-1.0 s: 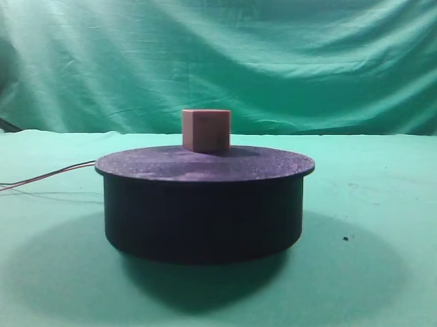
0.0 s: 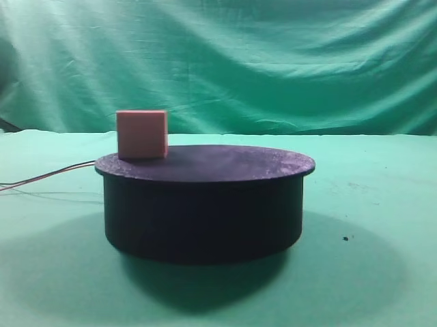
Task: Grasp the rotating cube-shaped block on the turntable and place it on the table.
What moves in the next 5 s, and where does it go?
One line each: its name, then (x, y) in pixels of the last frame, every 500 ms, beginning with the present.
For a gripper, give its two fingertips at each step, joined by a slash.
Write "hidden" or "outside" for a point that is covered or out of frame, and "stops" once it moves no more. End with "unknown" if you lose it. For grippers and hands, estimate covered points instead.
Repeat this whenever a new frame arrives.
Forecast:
pink cube block: (142, 135) (152, 139) (172, 143) (222, 144) (260, 141) (273, 136) (299, 148) (332, 168) (366, 189) (379, 198) (379, 198)
black robot gripper: outside outside outside outside (356, 51)/(381, 58) (282, 112)/(322, 111) (277, 126)/(322, 125) (311, 114)/(356, 115) (344, 102)/(391, 106) outside outside

